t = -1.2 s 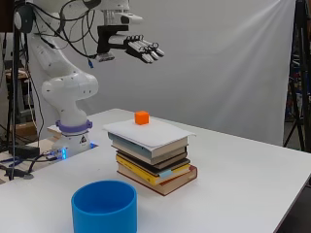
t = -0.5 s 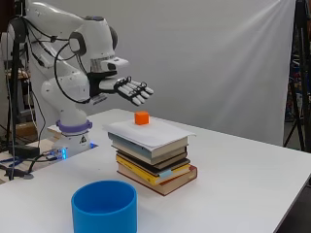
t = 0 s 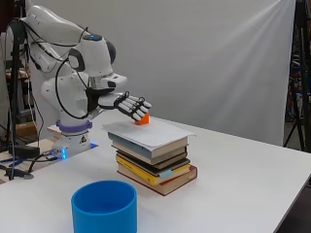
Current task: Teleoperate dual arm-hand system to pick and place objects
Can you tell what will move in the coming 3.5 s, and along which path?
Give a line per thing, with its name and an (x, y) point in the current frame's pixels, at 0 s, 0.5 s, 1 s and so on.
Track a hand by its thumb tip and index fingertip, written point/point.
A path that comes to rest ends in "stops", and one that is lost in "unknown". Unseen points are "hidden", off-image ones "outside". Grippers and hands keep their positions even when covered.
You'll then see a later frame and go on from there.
orange cube: (141, 118) (145, 100) (149, 77) (97, 141) (115, 168) (114, 217) stops
five-fingered robot hand: (140, 112)/(150, 106) (139, 100)/(146, 96) (140, 79)/(149, 71) (88, 140)/(92, 139) (110, 163)/(120, 163) (123, 148)/(126, 153) (137, 92)/(146, 88) (143, 71)/(149, 62)

